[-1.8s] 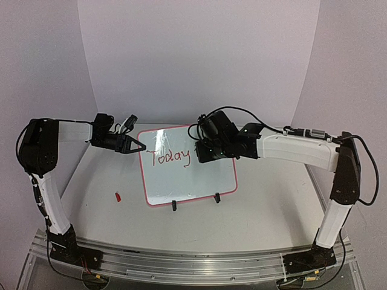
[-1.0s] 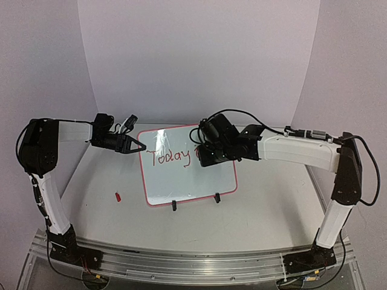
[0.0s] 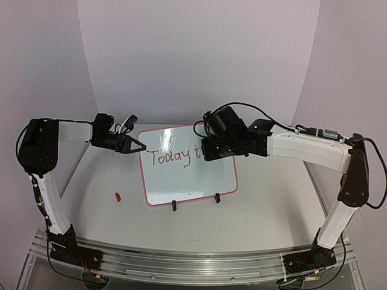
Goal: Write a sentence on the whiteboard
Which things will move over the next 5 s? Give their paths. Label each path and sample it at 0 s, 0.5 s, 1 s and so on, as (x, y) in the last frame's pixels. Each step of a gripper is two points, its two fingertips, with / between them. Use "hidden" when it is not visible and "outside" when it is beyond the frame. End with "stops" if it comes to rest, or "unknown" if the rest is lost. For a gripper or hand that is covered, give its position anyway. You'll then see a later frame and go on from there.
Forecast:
red whiteboard marker: hidden hidden hidden hidden hidden hidden hidden hidden hidden (217, 153) (185, 173)
robot's right gripper: (207, 149)/(208, 149) (210, 145)/(211, 145) (210, 146)/(211, 146) (210, 146)/(210, 146) (207, 144)/(207, 144) (206, 147)/(206, 147) (209, 150)/(209, 150) (211, 152)/(212, 152) (208, 154)/(208, 154) (214, 153)/(215, 153) (190, 168)/(190, 167)

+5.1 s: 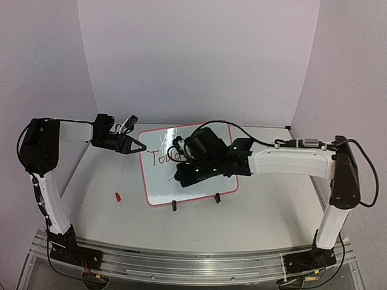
red whiteboard marker: (180, 176) (169, 173) (164, 172) (163, 173) (162, 174) (164, 179) (166, 185) (164, 187) (164, 185) (162, 179) (161, 180)
robot's right gripper: (178, 176)/(178, 176) (164, 174)/(164, 173) (162, 174)/(162, 174) (161, 172)/(161, 172) (160, 173)/(161, 173) (163, 179)/(163, 179) (164, 187)/(164, 186) (161, 187)/(161, 187) (161, 186)/(161, 186) (159, 179)/(159, 179) (158, 181)/(159, 181)

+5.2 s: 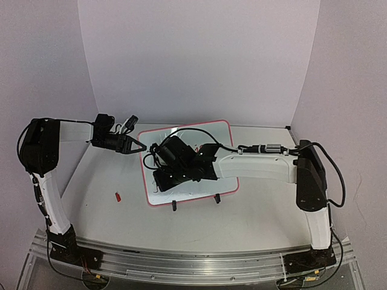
red whiteboard marker: (161, 180) (161, 181) (164, 181) (166, 180) (167, 177) (168, 176) (169, 177) (170, 179) (171, 181) (171, 179) (171, 175)
robot's right gripper: (159, 180)/(159, 180) (160, 180)/(160, 180) (162, 180)/(162, 180) (164, 179)/(165, 179) (165, 176)/(165, 176) (166, 175)/(166, 175) (168, 177)/(168, 177) (169, 179)/(169, 179) (170, 182)/(171, 182) (171, 176)/(171, 176) (171, 174)/(172, 174)

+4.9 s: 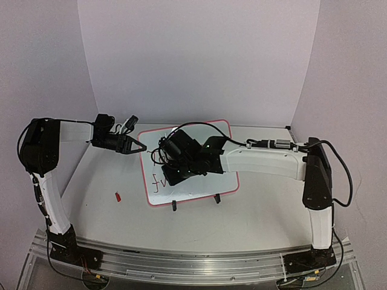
red whiteboard marker: (171, 174) (172, 179) (173, 182) (175, 178) (176, 174) (177, 172) (177, 171) (179, 176) (180, 177) (183, 165) (182, 163)
robot's right gripper: (171, 173)/(172, 173) (171, 180)/(172, 179) (173, 183)/(173, 182) (173, 181)/(173, 181) (173, 172)/(174, 172) (176, 169)/(176, 169) (176, 173)/(176, 173) (178, 181)/(178, 181) (178, 180)/(179, 179) (180, 165)/(180, 165) (180, 164)/(181, 163)

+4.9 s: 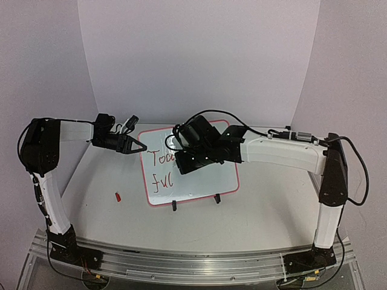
red whiteboard marker: (182, 163) (183, 164) (182, 167) (181, 169) (182, 172) (184, 177) (185, 177) (189, 173) (196, 170) stops
robot's right gripper: (180, 163)/(180, 163) (180, 164)/(181, 164) (180, 167)/(180, 167) (180, 169)/(180, 169) (180, 174)/(181, 174) (181, 178)/(182, 178) (183, 178)/(183, 178) (184, 173)/(185, 173) (193, 170)/(193, 170) stops

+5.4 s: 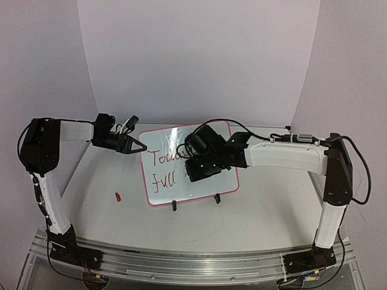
red whiteboard marker: (193, 173) (194, 174) (195, 177) (197, 178) (196, 171) (196, 169) (199, 166) (203, 164) (203, 165) (202, 168) (202, 171)
robot's right gripper: (192, 172)/(192, 172) (192, 174)/(192, 174) (193, 177)/(194, 176) (197, 177)/(197, 177) (196, 169)/(197, 169) (193, 172)/(194, 172) (193, 172)/(193, 172) (200, 162)/(200, 162) (201, 166)/(202, 166) stops

